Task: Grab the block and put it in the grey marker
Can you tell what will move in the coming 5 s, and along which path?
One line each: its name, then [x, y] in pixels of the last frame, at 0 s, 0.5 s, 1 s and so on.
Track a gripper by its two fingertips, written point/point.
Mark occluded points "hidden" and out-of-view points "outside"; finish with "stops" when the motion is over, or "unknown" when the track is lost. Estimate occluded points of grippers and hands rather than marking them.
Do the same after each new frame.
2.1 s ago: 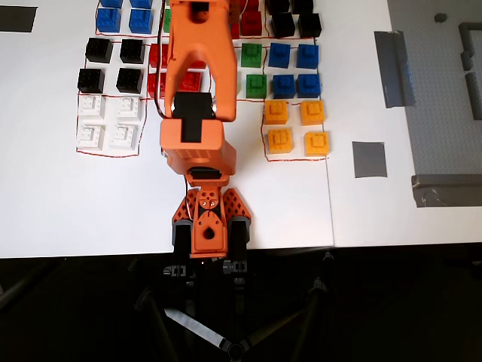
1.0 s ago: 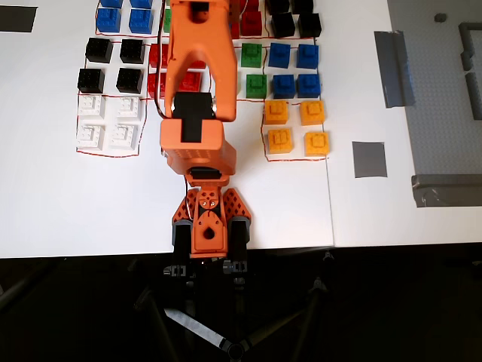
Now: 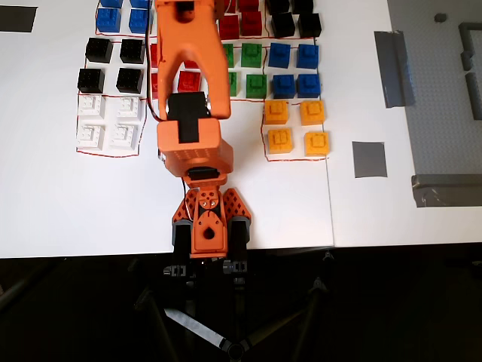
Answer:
robot gripper: [188, 44]/[197, 43] [164, 69]/[173, 67] [141, 95]/[150, 91] [124, 115]/[135, 108] [113, 132]/[129, 115] [114, 140]/[131, 118] [112, 145]/[130, 118] [113, 148]/[131, 120] stops

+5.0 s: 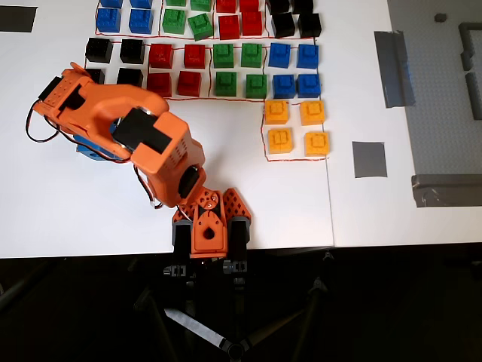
robot gripper: [116, 149]/[132, 124] [114, 148]/[127, 126] [108, 137]/[121, 116] [130, 109]/[150, 97] [206, 84]/[229, 86] [274, 99]/[291, 110] [336, 123]/[346, 143] [361, 140]/[368, 161] [367, 148]/[373, 169] stops

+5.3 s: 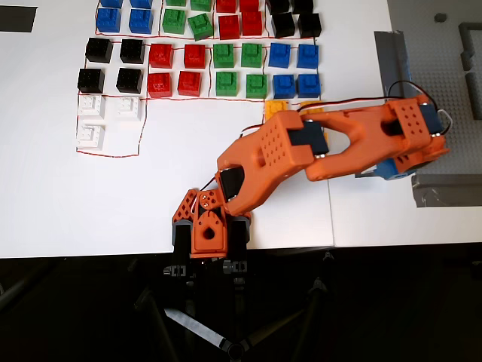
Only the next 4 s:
robot gripper: [366, 144]/[374, 173] [355, 124]/[366, 151] [314, 97]/[331, 119] [228, 60]/[257, 68] [187, 50]/[219, 51] [181, 45]/[212, 45] stops

